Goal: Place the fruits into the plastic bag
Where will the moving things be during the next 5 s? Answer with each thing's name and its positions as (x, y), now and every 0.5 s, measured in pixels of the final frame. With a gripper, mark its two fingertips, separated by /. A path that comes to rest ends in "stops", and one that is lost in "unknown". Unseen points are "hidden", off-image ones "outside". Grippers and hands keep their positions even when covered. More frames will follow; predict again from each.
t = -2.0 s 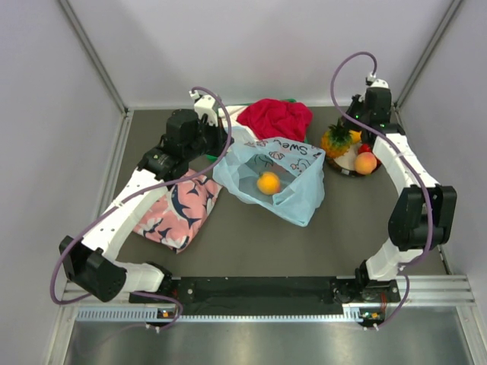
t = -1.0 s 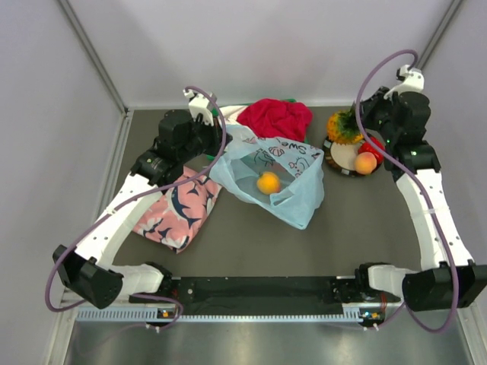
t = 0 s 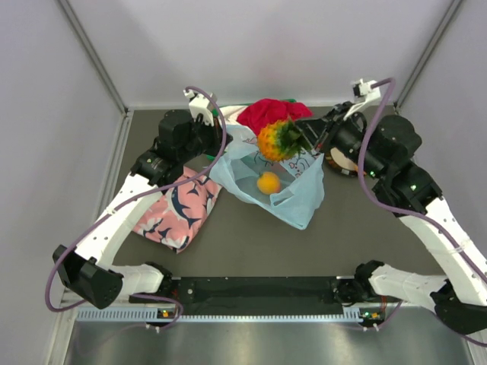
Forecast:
toy pineapple: (281, 140) (265, 154) (262, 167) (255, 170) (252, 176) stops
orange: (268, 183) (268, 183) (268, 183) (269, 183) (275, 184) hidden hidden hidden (286, 186) stops
robot's right gripper: (296, 120)/(297, 119) (268, 135)/(269, 135) (263, 146)/(264, 146) (250, 152)/(251, 152) (244, 161)/(245, 161) (242, 164)/(245, 163) (237, 170)/(255, 165) (233, 165)/(255, 158) (240, 164)/(261, 157) (266, 152)/(286, 145) (315, 136)/(337, 136)

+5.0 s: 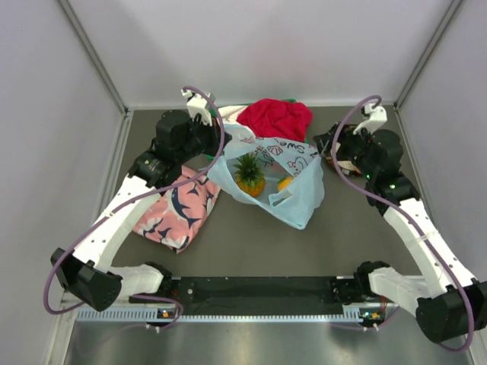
peach: hidden (365, 163) (365, 163) (365, 163) (365, 163) (363, 163) (360, 162) (357, 160) (349, 151) (327, 144) (301, 142)
robot's right gripper: (315, 136)/(337, 136) (338, 148)/(359, 156) (352, 144)/(374, 153) (358, 151)/(379, 161) (355, 155)/(376, 165) (354, 159)/(374, 168) (353, 159)/(369, 167) (350, 157)/(366, 166) (342, 146)/(358, 154) (321, 138)/(340, 143) (295, 139)/(314, 137)

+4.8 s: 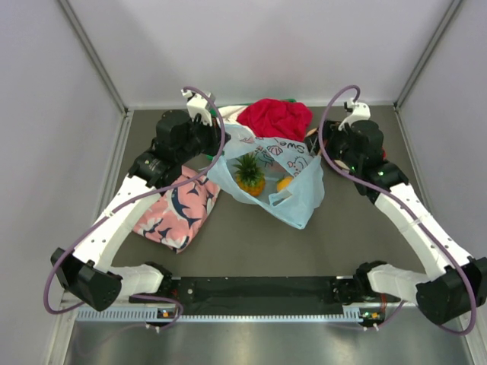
peach: (315, 140) (284, 144) (256, 170) (258, 176) (263, 181) (288, 191) (289, 193) (285, 195) (286, 196) stops
orange: (286, 186) (286, 186) (286, 186) (286, 186) hidden hidden hidden hidden hidden hidden (297, 179)
robot's right gripper: (306, 139)/(325, 140) (273, 149)/(291, 141) (244, 177)/(260, 164) (247, 182)/(263, 171) (266, 190)/(283, 180) (282, 189)/(301, 183) (280, 194)/(301, 187) (272, 192)/(296, 185) (264, 183)/(286, 178) (258, 174)/(276, 167) (296, 151)/(315, 147)

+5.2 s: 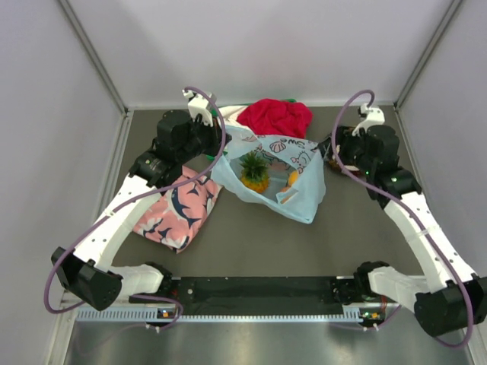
red bell pepper: hidden hidden (371, 150) (371, 150) (371, 150) (371, 150) (371, 150) (371, 150) (371, 150) (368, 155) (350, 160)
robot's right gripper: (320, 144)/(340, 146) (345, 147)/(366, 155) (362, 143)/(383, 156) (364, 142)/(385, 156) (363, 146)/(384, 160) (362, 144)/(383, 159) (362, 145)/(382, 160) (362, 146)/(382, 161) (362, 147)/(380, 160) (360, 153)/(378, 166) (355, 147)/(375, 161)

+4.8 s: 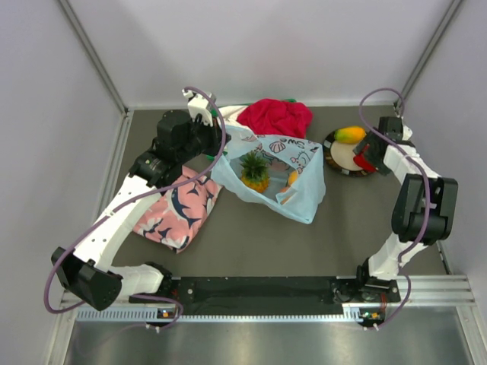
red bell pepper: (367, 158) (331, 161) (295, 164) (261, 168) (266, 188) (276, 194) (276, 194) (267, 188) (261, 181) (263, 183) (268, 192)
robot's right gripper: (359, 155)/(377, 169) (345, 129)/(367, 139) (278, 152)/(297, 148) (256, 173)/(275, 172) (260, 196)/(283, 194) (265, 200)/(288, 199) (264, 200)/(287, 199) (258, 194)/(281, 193) (256, 186)/(277, 182) (256, 187)/(277, 184) (258, 198)/(282, 194)

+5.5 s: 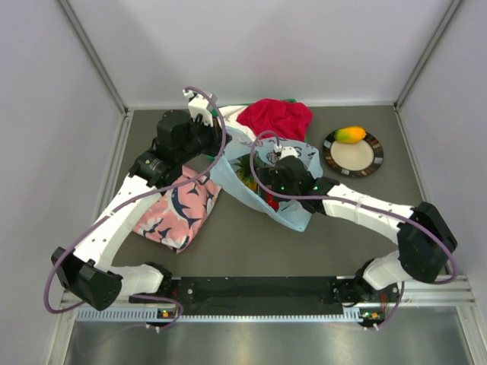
robot's right gripper: (255, 193)/(280, 190) (245, 185)/(262, 176) (276, 161)/(294, 152) (331, 128)/(353, 134) (346, 122)/(365, 137) (350, 119)/(366, 138) (349, 128)/(361, 148) (346, 130)/(356, 150) (347, 133)/(354, 148) (348, 136)/(352, 146) (352, 135)/(358, 145)

